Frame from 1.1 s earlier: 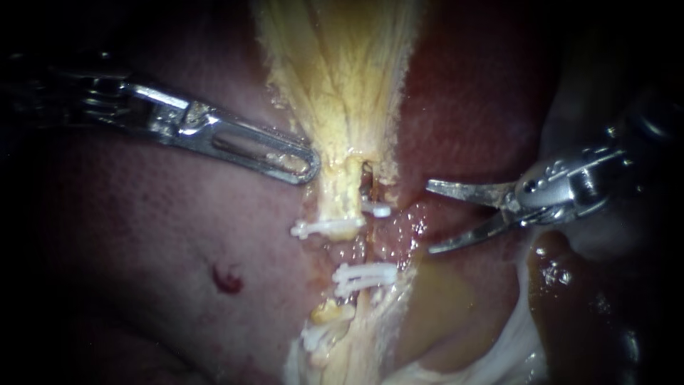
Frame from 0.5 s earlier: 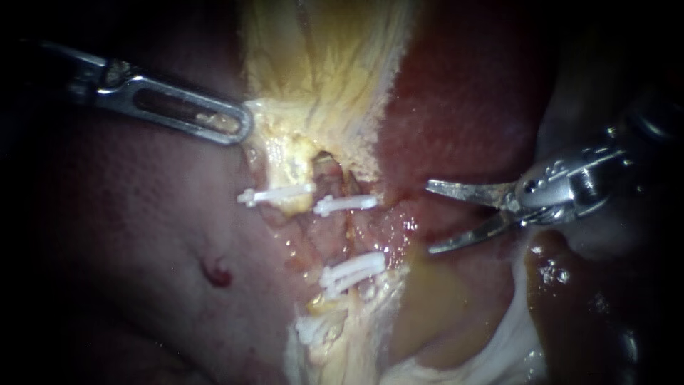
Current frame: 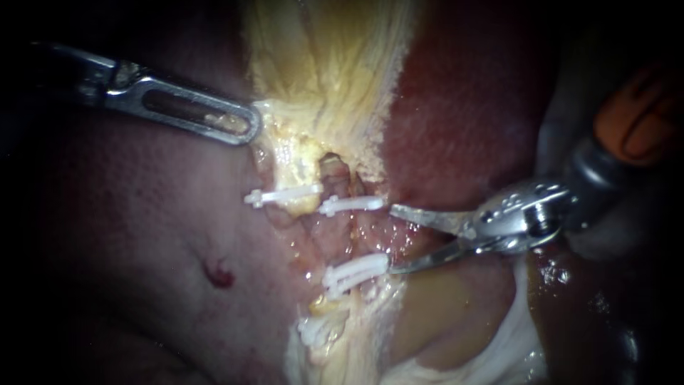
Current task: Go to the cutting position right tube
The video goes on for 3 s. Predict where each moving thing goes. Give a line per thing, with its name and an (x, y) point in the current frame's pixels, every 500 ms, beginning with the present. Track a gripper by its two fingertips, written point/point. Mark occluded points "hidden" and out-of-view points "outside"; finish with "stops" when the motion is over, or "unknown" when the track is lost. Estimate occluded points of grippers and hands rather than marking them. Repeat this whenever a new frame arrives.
right gripper: (390, 210)/(389, 271) (362, 218)/(354, 273) (343, 225)/(336, 276) (303, 228)/(317, 280) (287, 245)/(302, 297) (285, 249)/(302, 303) (283, 253)/(302, 309)

